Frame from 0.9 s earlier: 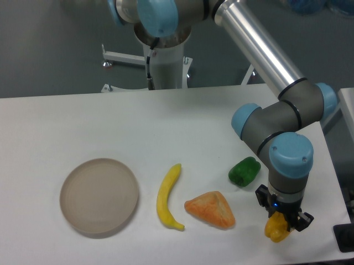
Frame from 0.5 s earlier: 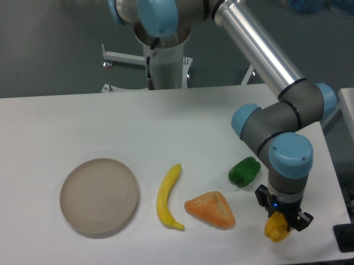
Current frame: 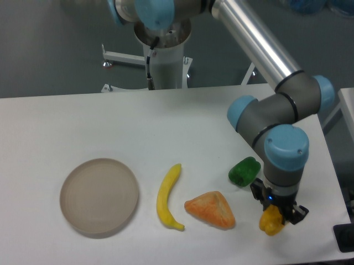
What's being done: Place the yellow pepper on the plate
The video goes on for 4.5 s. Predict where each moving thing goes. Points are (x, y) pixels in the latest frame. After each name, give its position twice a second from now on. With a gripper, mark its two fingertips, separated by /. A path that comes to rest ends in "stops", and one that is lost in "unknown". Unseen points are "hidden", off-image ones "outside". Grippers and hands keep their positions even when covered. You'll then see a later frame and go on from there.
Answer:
yellow pepper: (273, 219) (242, 195) (170, 182) (120, 183) (100, 187) stops
gripper: (285, 224)/(271, 214) (253, 194)/(238, 185) (181, 177)/(167, 171) (126, 178)/(112, 174) (104, 186)/(90, 181) (104, 186)/(90, 182) (106, 188)/(86, 181) (109, 187)/(80, 178) (147, 187)/(116, 177) (204, 180)/(175, 165)

